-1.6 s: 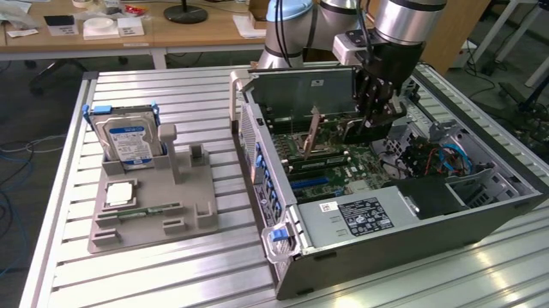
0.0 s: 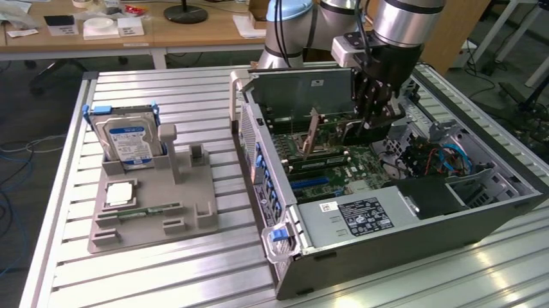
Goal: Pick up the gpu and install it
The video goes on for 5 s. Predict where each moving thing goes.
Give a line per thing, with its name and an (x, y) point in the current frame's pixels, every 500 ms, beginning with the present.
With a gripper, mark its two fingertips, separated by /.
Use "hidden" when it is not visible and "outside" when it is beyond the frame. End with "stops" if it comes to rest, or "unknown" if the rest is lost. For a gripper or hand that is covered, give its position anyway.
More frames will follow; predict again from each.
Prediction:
graphics card with metal bracket: (348, 133) (348, 133) (347, 133) (347, 133) (346, 134) (346, 134) (345, 135) (345, 135) (344, 136) (340, 139) (337, 142)
gripper: (357, 127)/(361, 133) (357, 127)/(361, 133) (356, 128)/(360, 134) (356, 128)/(360, 134) (356, 128)/(360, 134) (355, 128)/(359, 135) (354, 129)/(358, 135) (353, 129)/(357, 136) (354, 131)/(358, 137) (351, 133)/(354, 139) (347, 135)/(351, 141)

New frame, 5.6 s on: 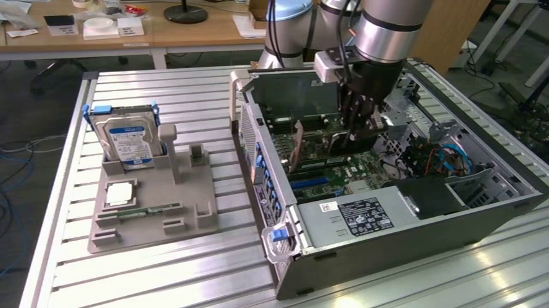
graphics card with metal bracket: (334, 145) (333, 146) (332, 147) (331, 148) (331, 149) (331, 149) (330, 151) (328, 153) (327, 154) stops
gripper: (344, 137)/(348, 144) (342, 139)/(346, 145) (341, 141)/(344, 147) (341, 141)/(344, 148) (340, 141)/(344, 148) (340, 142)/(343, 149) (339, 144)/(342, 150) (338, 146)/(342, 152) (337, 147)/(341, 154) stops

